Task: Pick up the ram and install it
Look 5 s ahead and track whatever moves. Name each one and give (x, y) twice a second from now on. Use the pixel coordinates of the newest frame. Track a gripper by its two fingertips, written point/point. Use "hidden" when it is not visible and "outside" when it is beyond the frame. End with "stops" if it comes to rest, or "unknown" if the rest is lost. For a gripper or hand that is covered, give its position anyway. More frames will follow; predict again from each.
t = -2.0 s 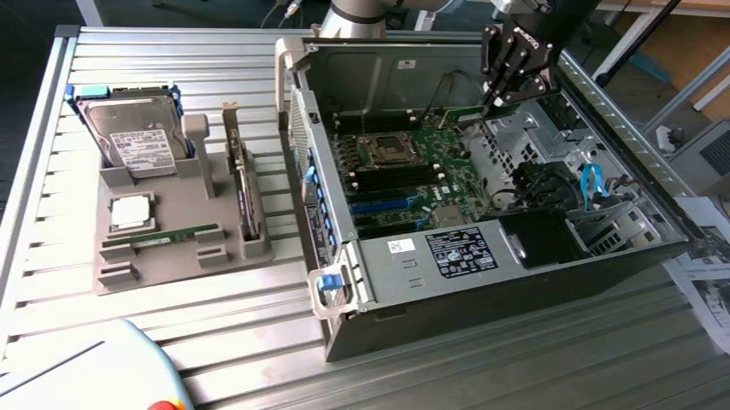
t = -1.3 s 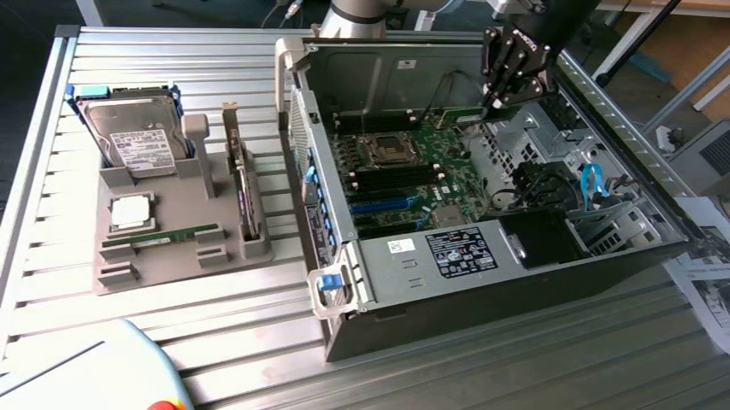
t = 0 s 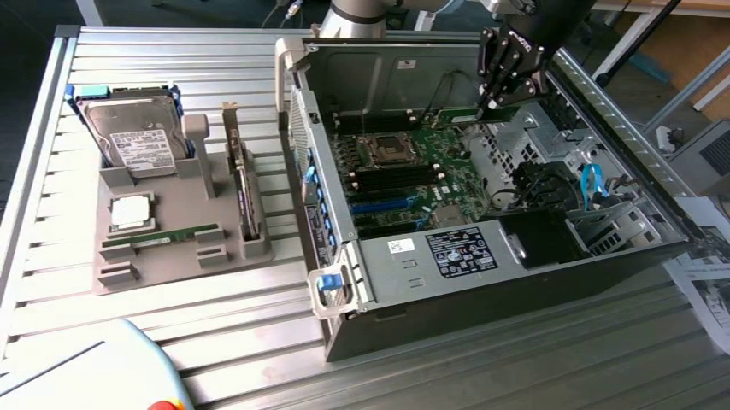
green RAM stick: (474, 115) (470, 116) (462, 120) (451, 125) (444, 132) (438, 138) (429, 146) (420, 155) (415, 159) (411, 162) (408, 165)
black robot gripper: (480, 115)/(477, 110) (477, 116)/(474, 111) (468, 120)/(465, 115) (455, 126)/(452, 122) (447, 133)/(445, 128) (440, 139)/(438, 134) (432, 148)/(429, 143) (422, 157)/(420, 151) (417, 161)/(415, 155) (413, 164)/(411, 159) (411, 166)/(409, 161)

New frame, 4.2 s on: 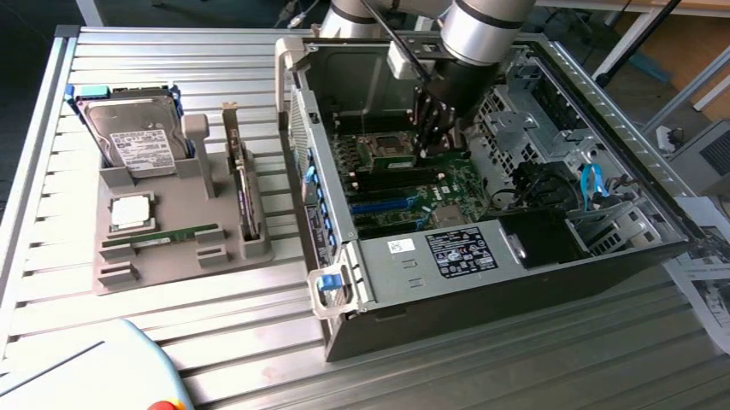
green RAM stick: (413, 161) (410, 163) (407, 166) (404, 168) (401, 171) stops
black robot gripper: (415, 163)/(413, 157) (412, 165)/(410, 159) (409, 167)/(408, 162) (407, 170)/(405, 164) stops

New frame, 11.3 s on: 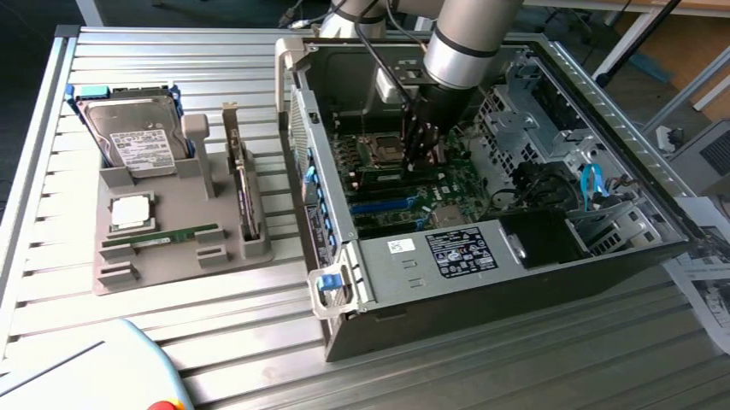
black robot gripper: (404, 175)/(403, 170) (404, 176)/(403, 171) (404, 178)/(403, 170) (405, 180)/(403, 167) (407, 181)/(403, 165) (408, 177)/(403, 160) (410, 171)/(406, 157) (420, 169)/(417, 159) (429, 166)/(427, 161) (437, 167)/(435, 162) (445, 168)/(442, 163)

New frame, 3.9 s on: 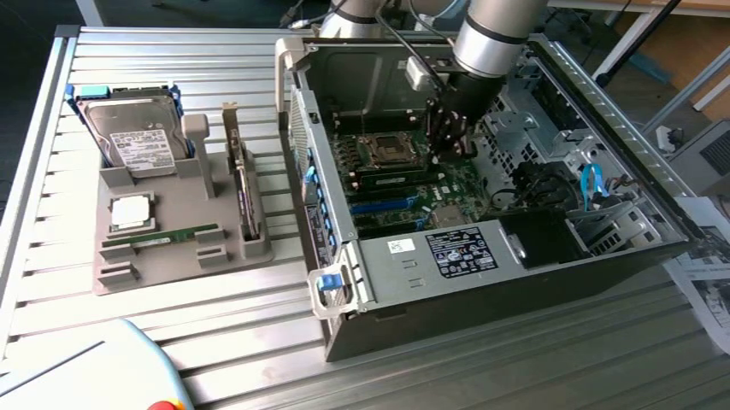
black robot gripper: (428, 166)/(425, 161) (435, 167)/(433, 162) (443, 168)/(441, 163) (452, 169)/(450, 164) (458, 170)/(456, 165) (455, 170)/(453, 165) (446, 171)/(444, 167) (439, 173)/(437, 169) (438, 173)/(436, 169) (433, 171)/(431, 167) (424, 169)/(422, 164)

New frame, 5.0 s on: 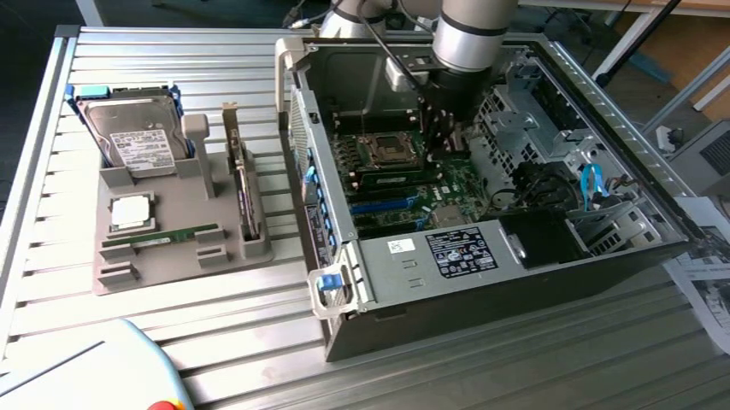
black robot gripper: (424, 169)/(422, 164) (414, 169)/(413, 165) (405, 170)/(403, 166) (395, 171)/(394, 166) (395, 170)/(394, 166) (395, 169)/(394, 165) (396, 169)/(395, 164) (390, 169)/(389, 164) (381, 170)/(380, 165) (372, 170)/(371, 166) (363, 171)/(362, 166)

